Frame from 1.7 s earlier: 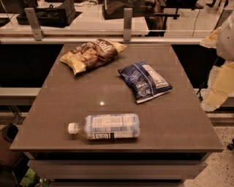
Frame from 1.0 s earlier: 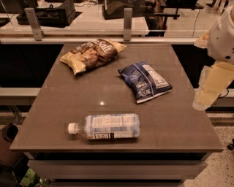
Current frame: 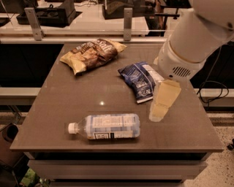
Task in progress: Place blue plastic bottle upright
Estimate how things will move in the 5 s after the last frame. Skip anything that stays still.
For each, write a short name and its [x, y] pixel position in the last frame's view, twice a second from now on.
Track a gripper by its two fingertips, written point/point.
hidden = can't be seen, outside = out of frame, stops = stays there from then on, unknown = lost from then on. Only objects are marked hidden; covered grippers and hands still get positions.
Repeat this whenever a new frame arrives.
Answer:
clear plastic bottle with blue label: [107, 127] [107, 127] [107, 127] [107, 127] [107, 127] [107, 127] [107, 127] [106, 125] [106, 121] stops
robot gripper: [155, 120]/[154, 62] [144, 127]/[143, 69] [133, 136]/[132, 76] [123, 144]/[121, 84] [118, 150]/[115, 89] [114, 151]/[111, 91] [112, 146]/[111, 96] [111, 137]/[111, 105] [111, 131]/[111, 110] stops

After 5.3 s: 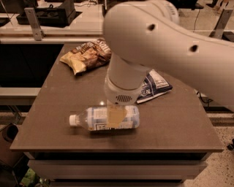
clear plastic bottle with blue label: [107, 118] [115, 109] [122, 99] [125, 91] [118, 86] [106, 91] [94, 99] [84, 104] [80, 108] stops
robot gripper: [112, 128]/[112, 107] [120, 119]/[118, 96] [130, 109]/[128, 87] [133, 103]/[130, 80] [127, 98]/[123, 75] [115, 106]/[112, 80] [102, 115]/[101, 87] [92, 119]/[93, 93] [87, 123]/[89, 99] [86, 125]/[90, 103] [85, 126]/[90, 103]

